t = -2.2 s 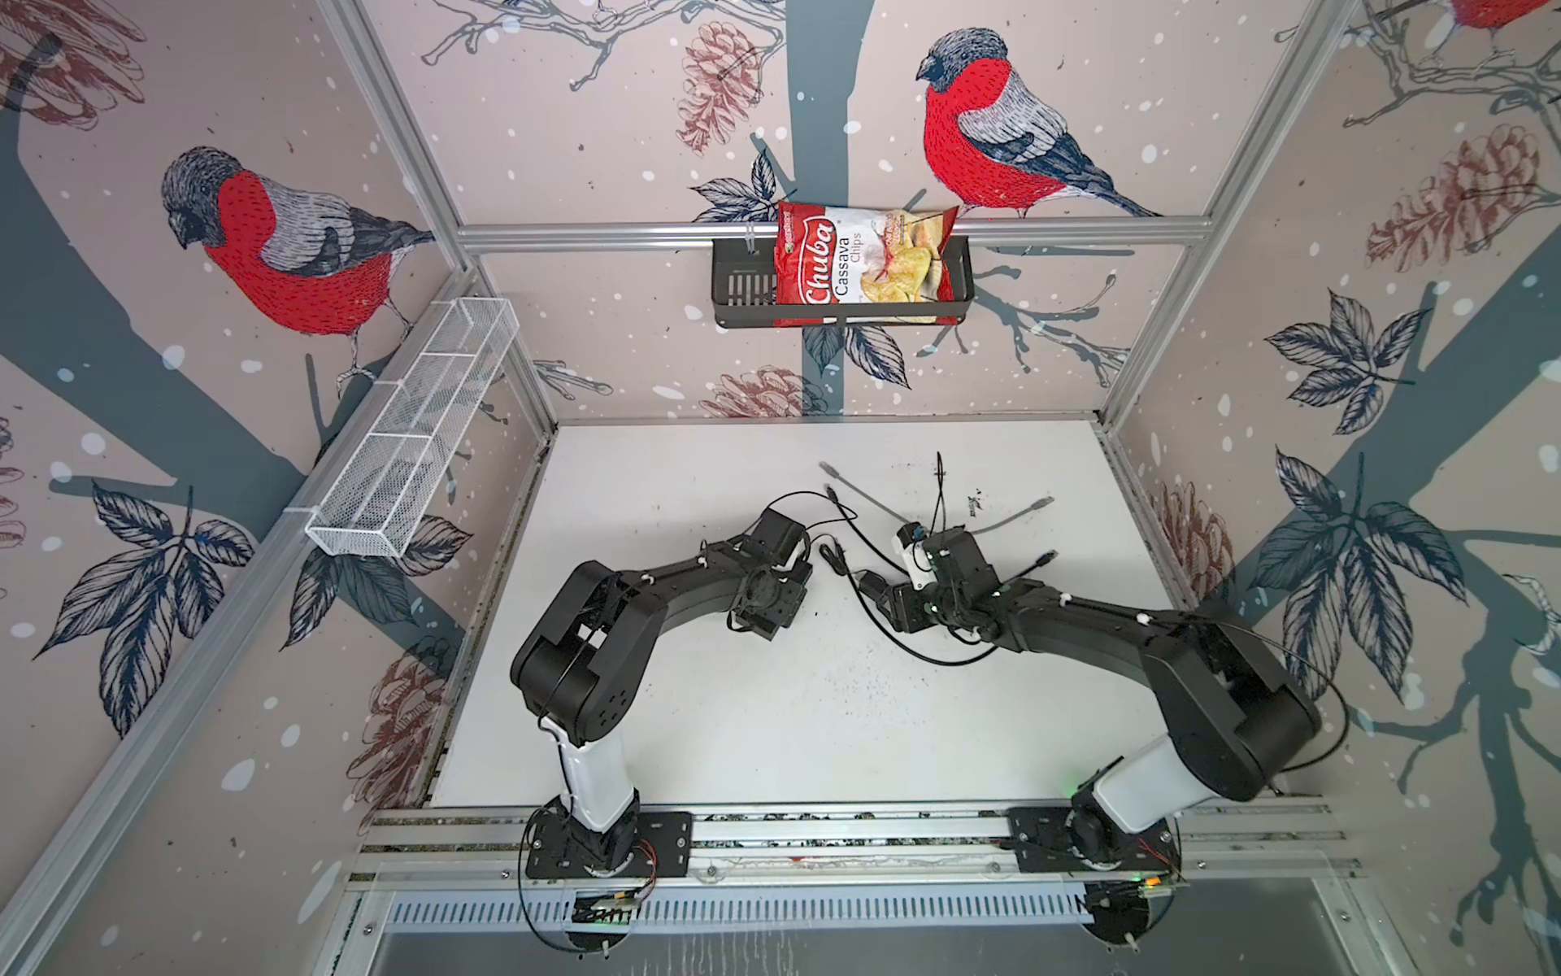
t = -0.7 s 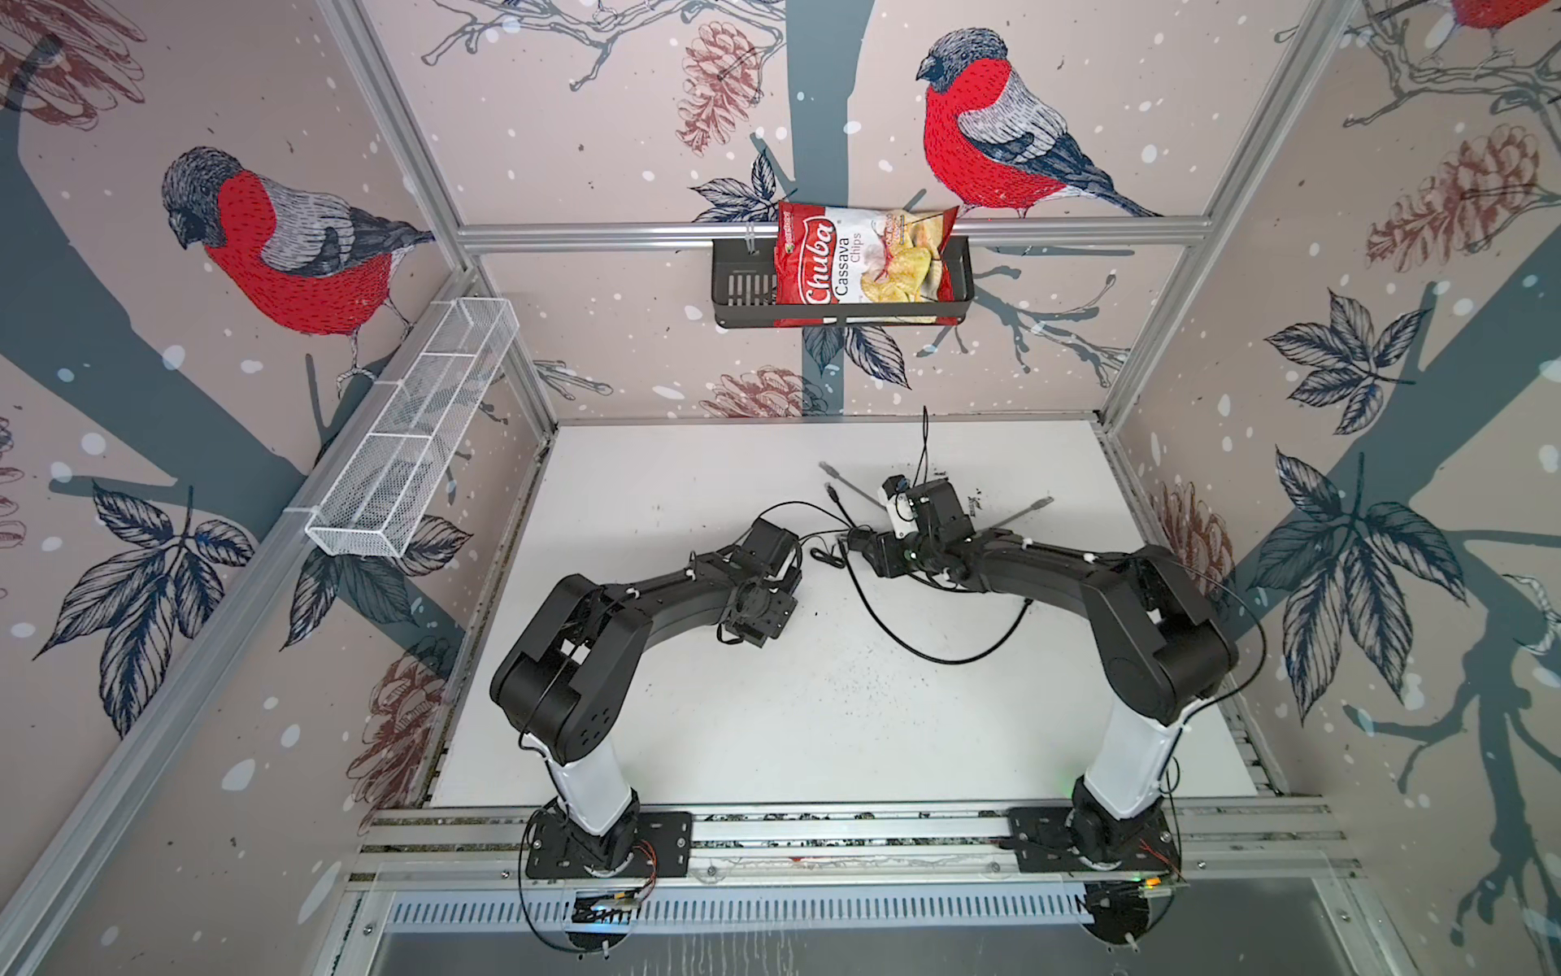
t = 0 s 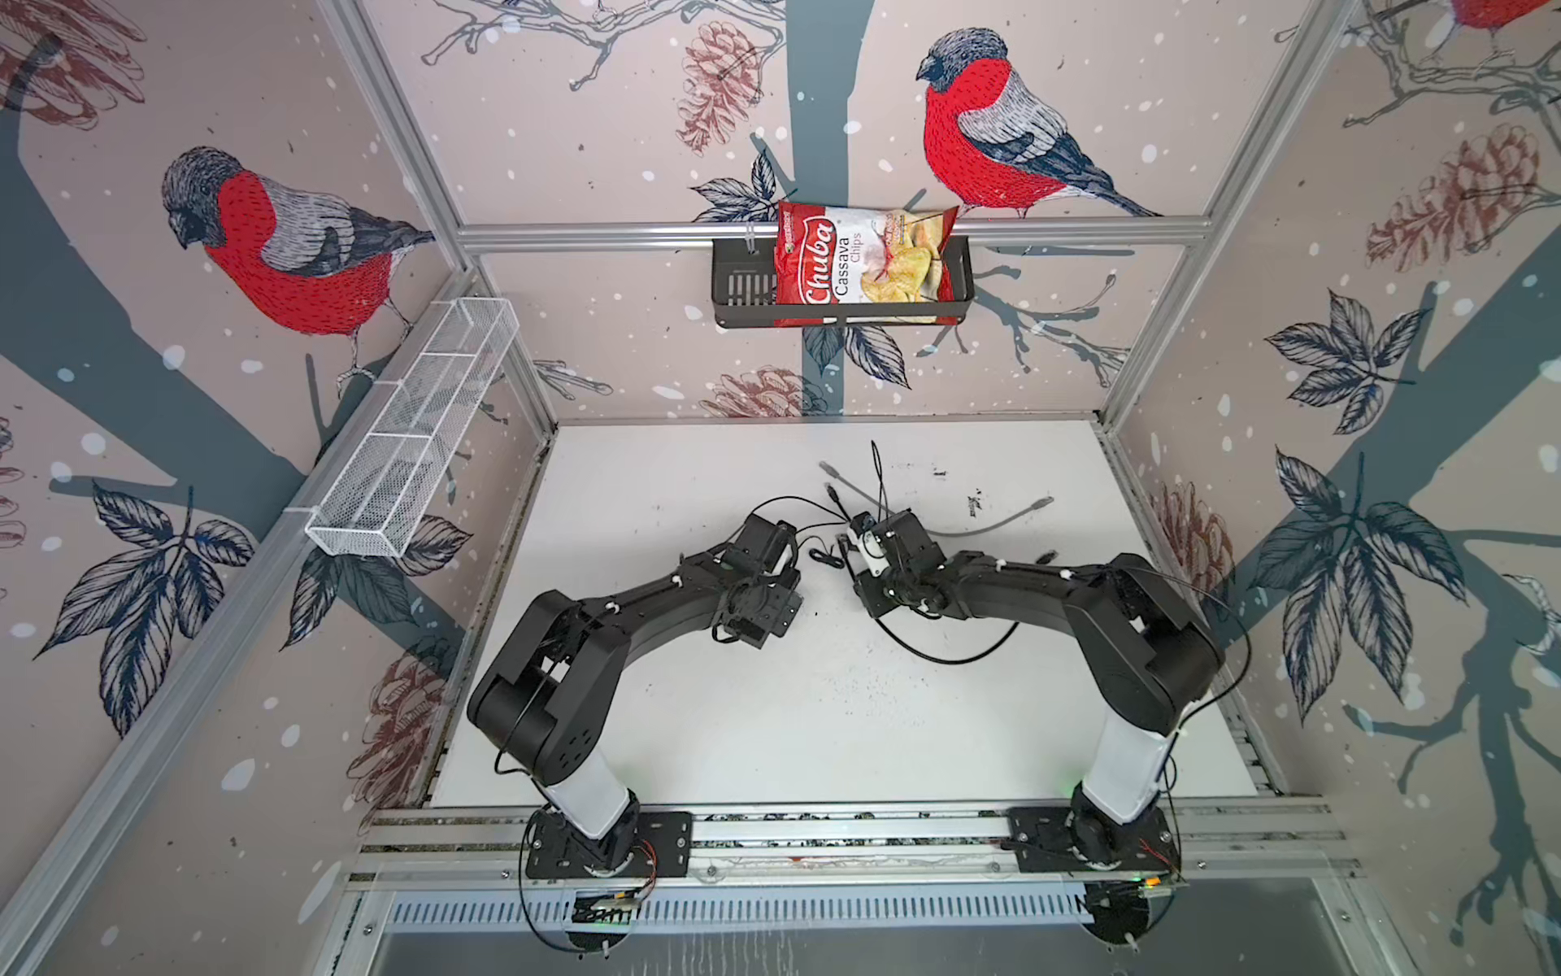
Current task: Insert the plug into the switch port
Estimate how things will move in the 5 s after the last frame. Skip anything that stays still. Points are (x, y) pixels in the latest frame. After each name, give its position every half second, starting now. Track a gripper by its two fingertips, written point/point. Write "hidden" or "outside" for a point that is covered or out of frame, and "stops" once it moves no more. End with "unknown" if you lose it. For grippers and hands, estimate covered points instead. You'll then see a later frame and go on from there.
robot's left gripper: (737, 582)/(785, 609) (755, 560)/(806, 585) (773, 556)/(824, 582) (780, 552)/(832, 574) (779, 550)/(832, 562) (801, 555)/(839, 555) (813, 556)/(839, 555) (821, 551)/(835, 550) stops
robot's right gripper: (857, 589)/(871, 582) (864, 594)/(865, 593) (878, 608)/(879, 607) (894, 624)/(895, 623) (873, 616)/(874, 616) (865, 609)/(866, 608) (864, 608)/(865, 607) (864, 608)/(865, 607) (864, 606)/(871, 599) (850, 614)/(863, 598) (825, 585)/(835, 573)

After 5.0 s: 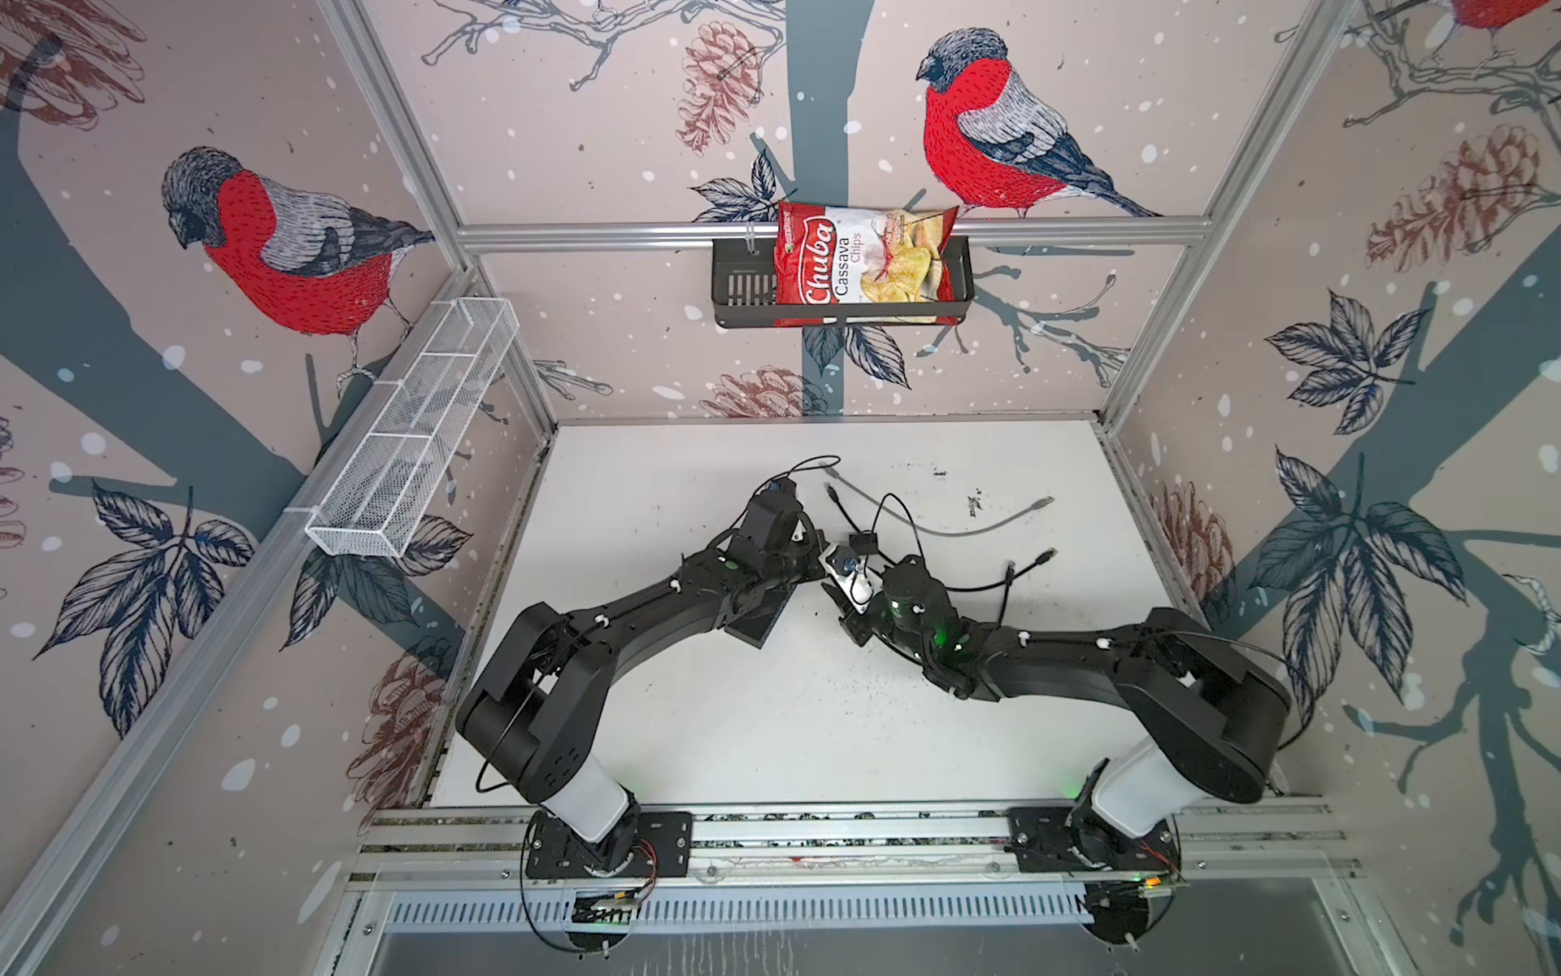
robot's right gripper: (825, 585)/(835, 573) (833, 572)/(836, 569) (843, 582)/(844, 579) (847, 597)/(848, 594) (849, 597)/(850, 594) (850, 597)/(851, 595) (850, 597)/(852, 594) (855, 601)/(860, 589) (850, 606)/(857, 593) (843, 587)/(852, 575) (842, 588)/(849, 578)

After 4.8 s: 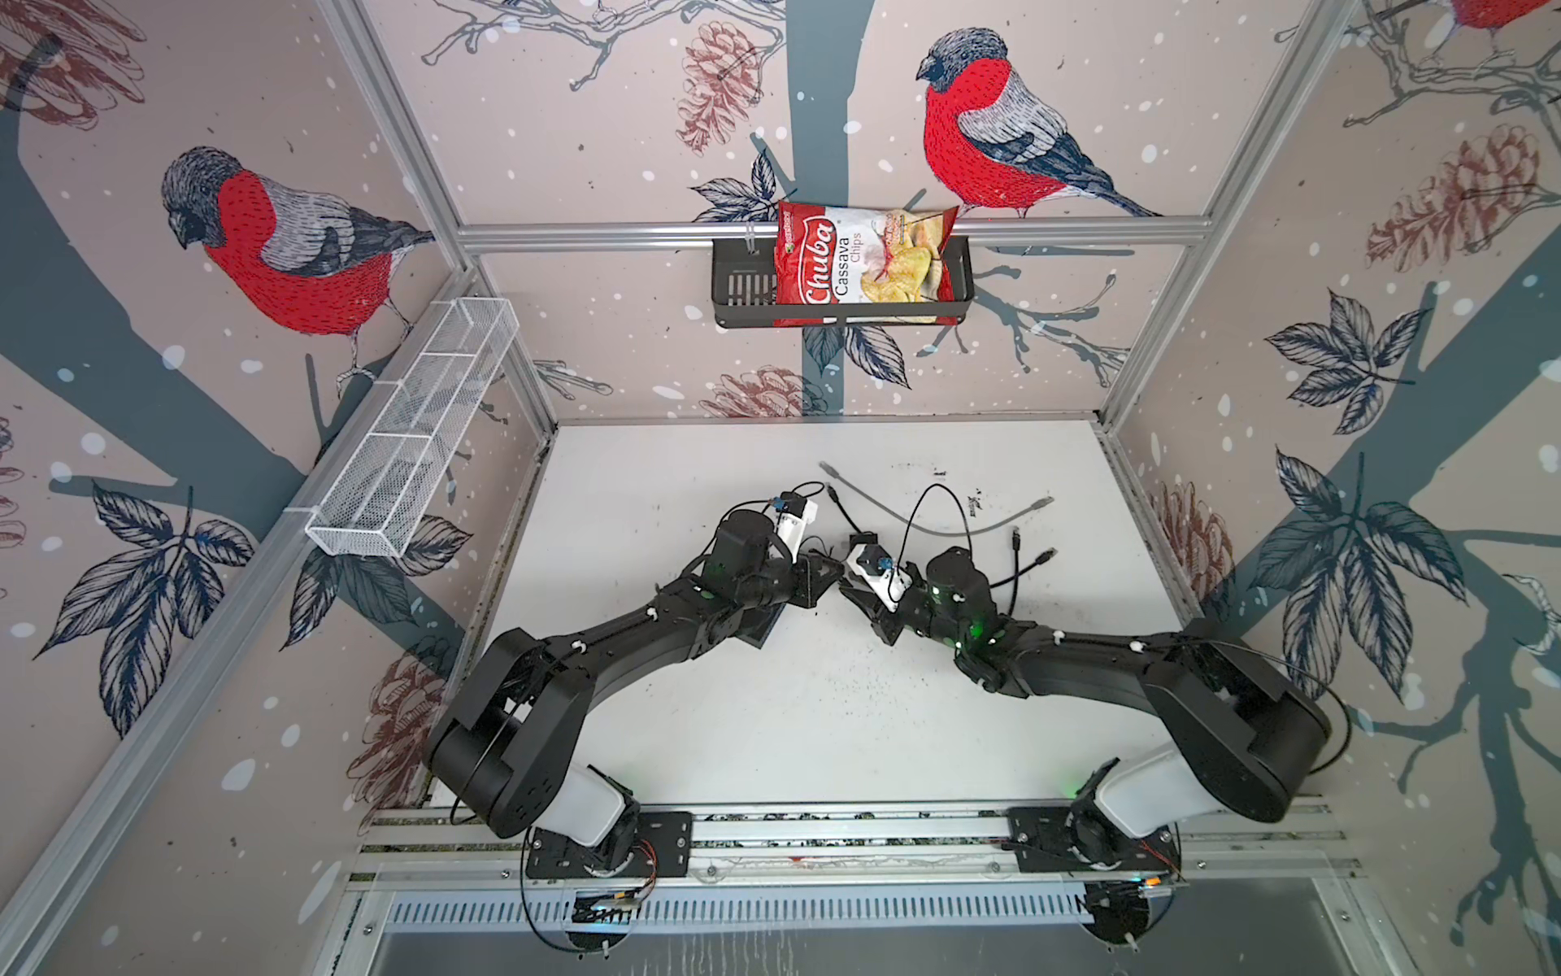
black network switch: (763, 603) (763, 603) (763, 603) (763, 603) (763, 603) (763, 603) (763, 603) (763, 603) (763, 603) (783, 605) (811, 605)
robot's left gripper: (839, 567)/(842, 568) (839, 566)/(843, 567) (839, 564)/(843, 565) (762, 551)/(811, 549) (725, 559)/(773, 550) (721, 560)/(772, 550) (737, 595)/(791, 599) (724, 614)/(778, 623) (738, 608)/(777, 618) (756, 607)/(791, 622) (782, 598)/(815, 621)

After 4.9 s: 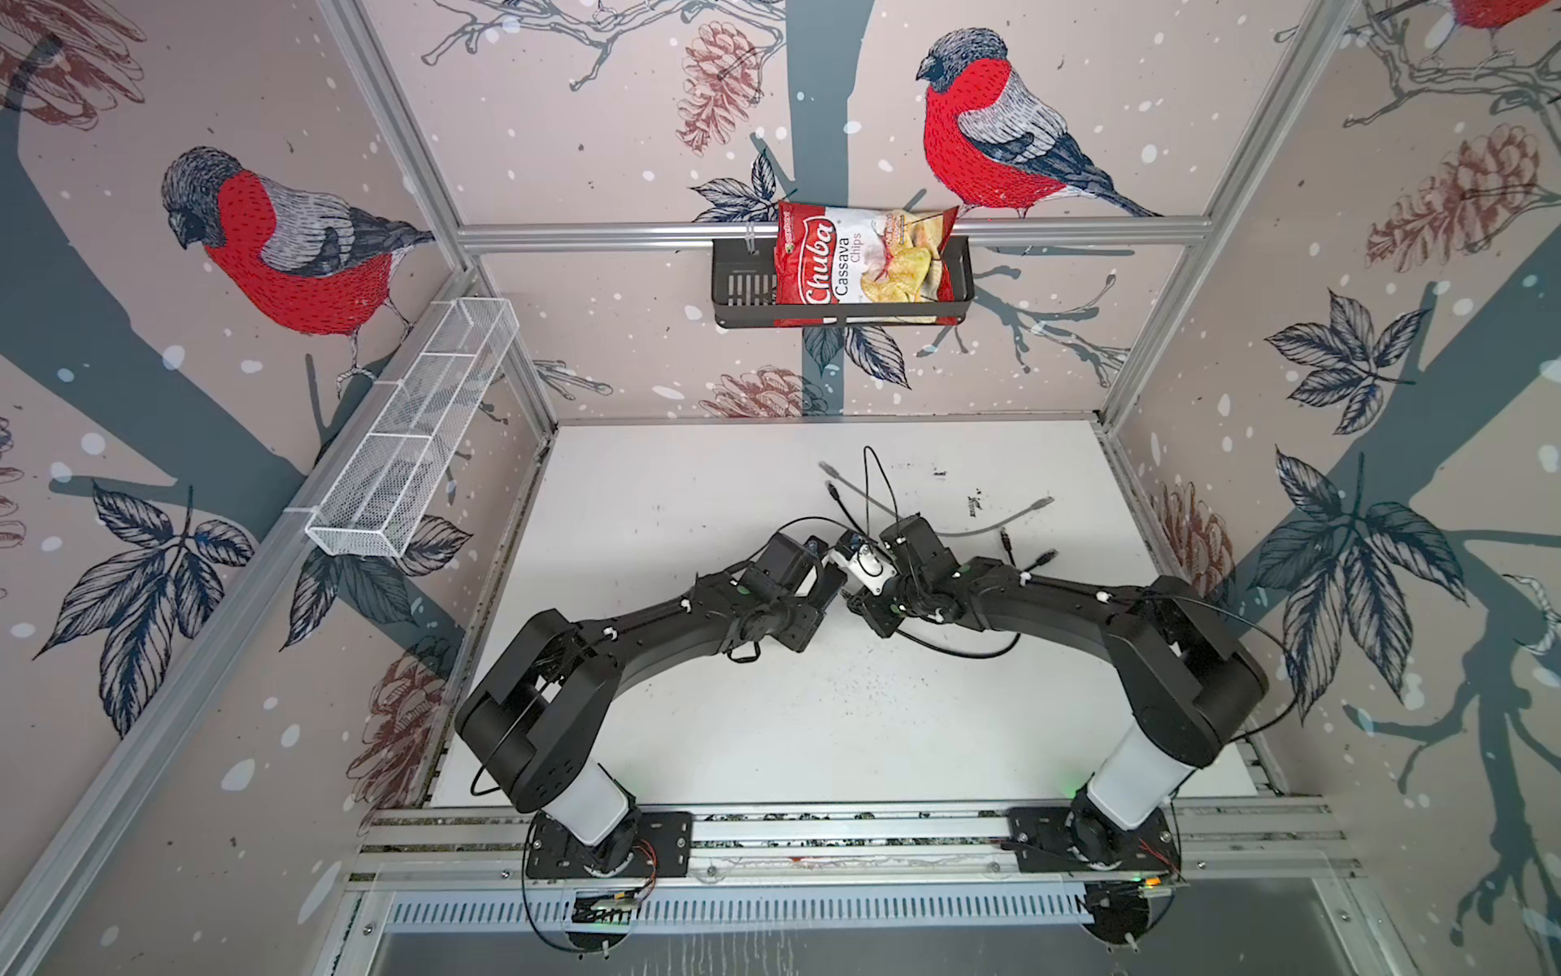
robot's left gripper: (780, 599)/(813, 622) (786, 598)/(818, 622) (782, 602)/(815, 627) (784, 601)/(816, 625) (783, 603)/(815, 628) (783, 606)/(816, 630) (789, 622)/(821, 646) (790, 624)/(824, 648) (790, 606)/(835, 633) (764, 579)/(811, 584) (774, 568)/(820, 568)

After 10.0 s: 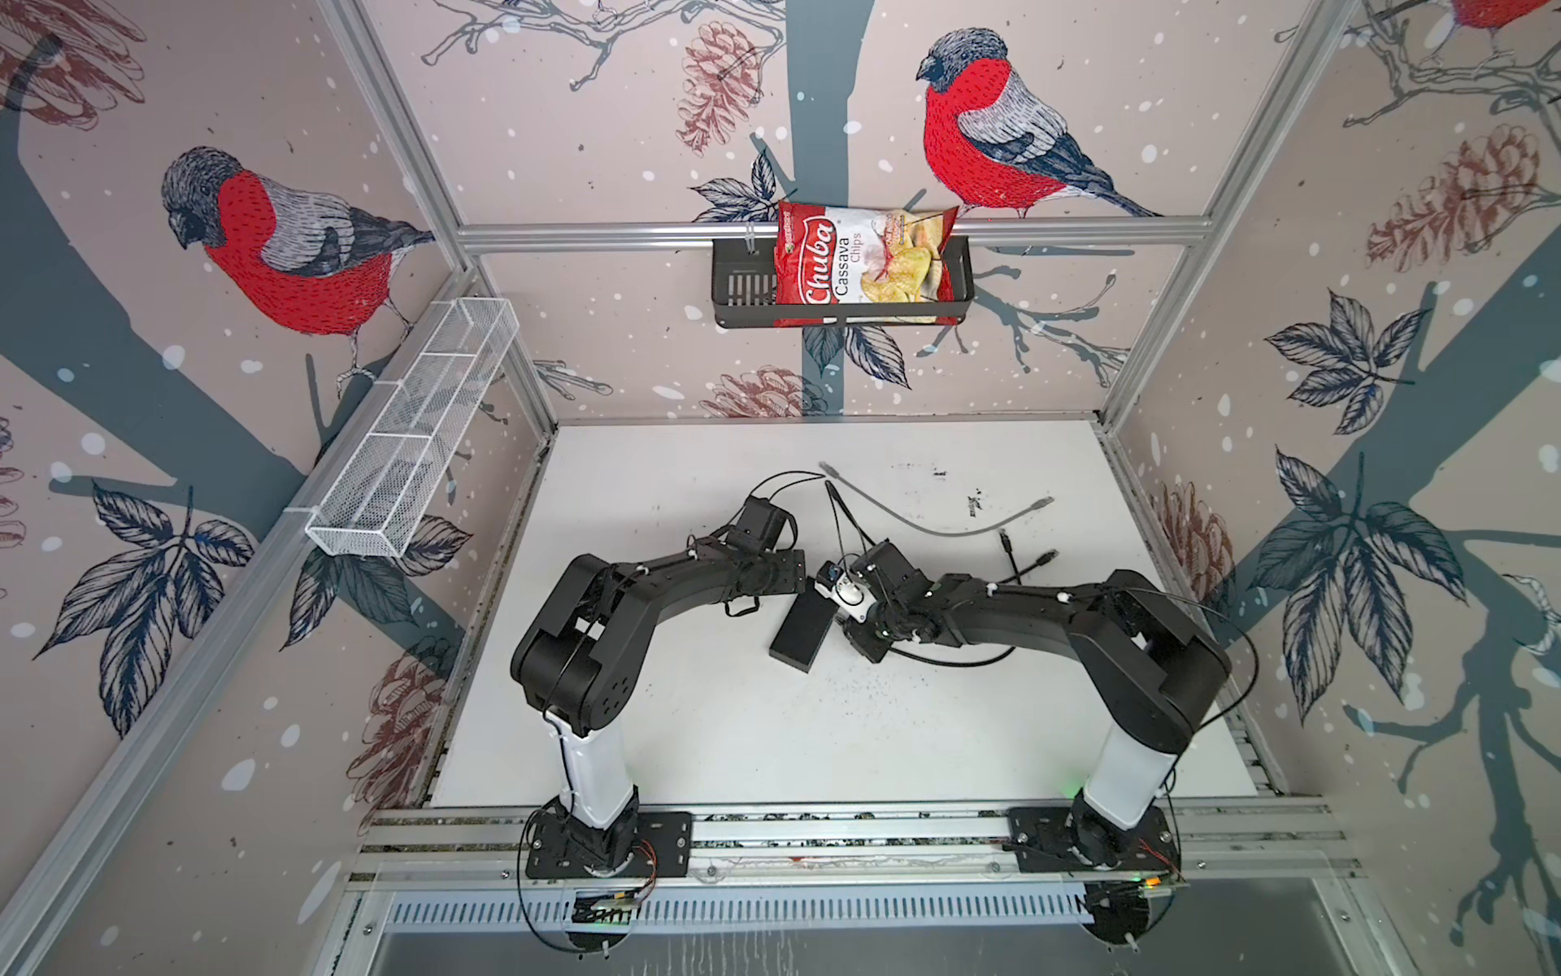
robot's left gripper: (758, 578)/(802, 575) (775, 576)/(819, 574) (772, 580)/(816, 577) (770, 581)/(814, 575) (769, 580)/(813, 574) (772, 582)/(815, 575) (790, 589)/(833, 586) (793, 589)/(836, 586) (792, 582)/(836, 580) (766, 579)/(810, 574) (769, 564)/(813, 560)

